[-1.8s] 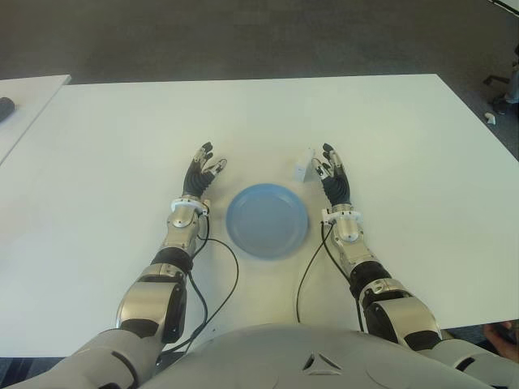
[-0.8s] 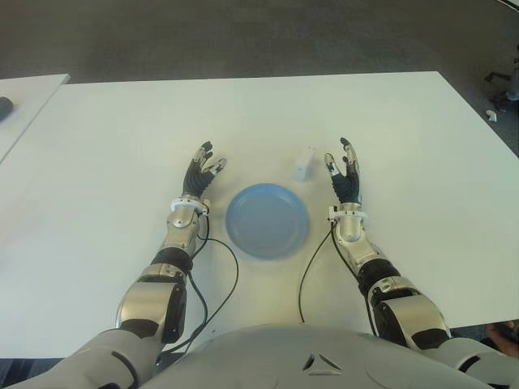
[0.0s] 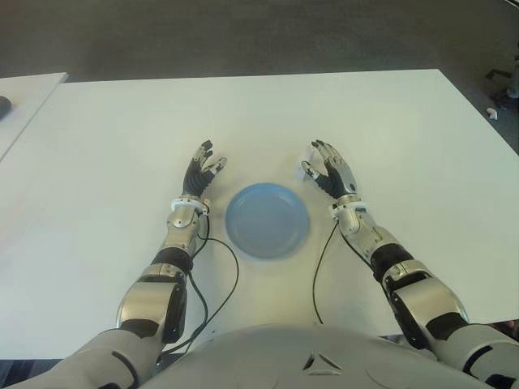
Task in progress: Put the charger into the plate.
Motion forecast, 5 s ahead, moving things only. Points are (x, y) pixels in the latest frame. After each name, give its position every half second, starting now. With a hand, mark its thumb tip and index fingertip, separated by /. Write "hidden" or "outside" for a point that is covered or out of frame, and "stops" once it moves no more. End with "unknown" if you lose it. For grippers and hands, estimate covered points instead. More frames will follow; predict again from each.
right robot hand: (302, 162)/(312, 143) (297, 161)/(306, 141) (291, 160)/(299, 140) (288, 161)/(297, 140) (286, 163)/(295, 141) (285, 163)/(296, 141) (283, 164)/(294, 141) (282, 164)/(293, 141) (281, 166)/(293, 143) (283, 173)/(297, 150) (287, 179)/(303, 156)

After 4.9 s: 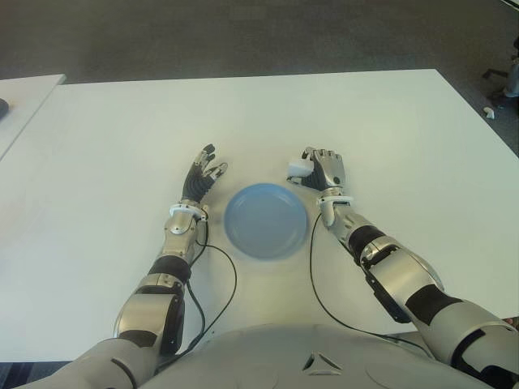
white charger: (302, 169) (302, 169) (302, 169) (304, 168) (311, 161) (317, 142) (324, 121) (325, 121) (307, 138) (284, 161) (275, 169)
right robot hand: (287, 179)/(303, 156) (287, 179)/(304, 156) (288, 179)/(304, 156) (288, 179)/(304, 155) (294, 171)/(311, 148) (297, 153)/(317, 127) (300, 133)/(322, 103) (300, 133)/(323, 103) (284, 150)/(304, 120) (263, 174)/(278, 145) (256, 182)/(270, 153)

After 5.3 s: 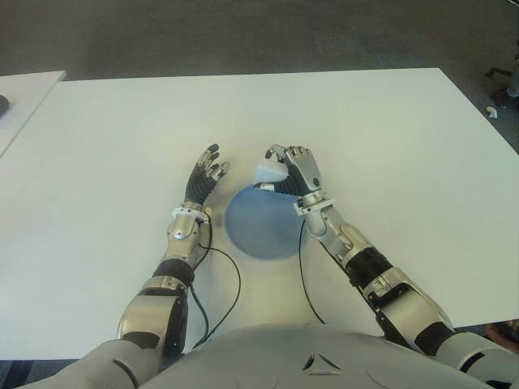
white charger: (272, 173) (269, 179) (266, 185) (265, 195) (270, 207) (277, 212) stops
right robot hand: (254, 186)/(267, 156) (252, 191)/(264, 162) (249, 197)/(261, 167) (245, 203)/(256, 161) (243, 207)/(251, 149) (244, 212)/(248, 156) (245, 211)/(249, 154) (249, 202)/(259, 145) (275, 179)/(294, 137) (296, 160)/(323, 132) (298, 166)/(322, 143)

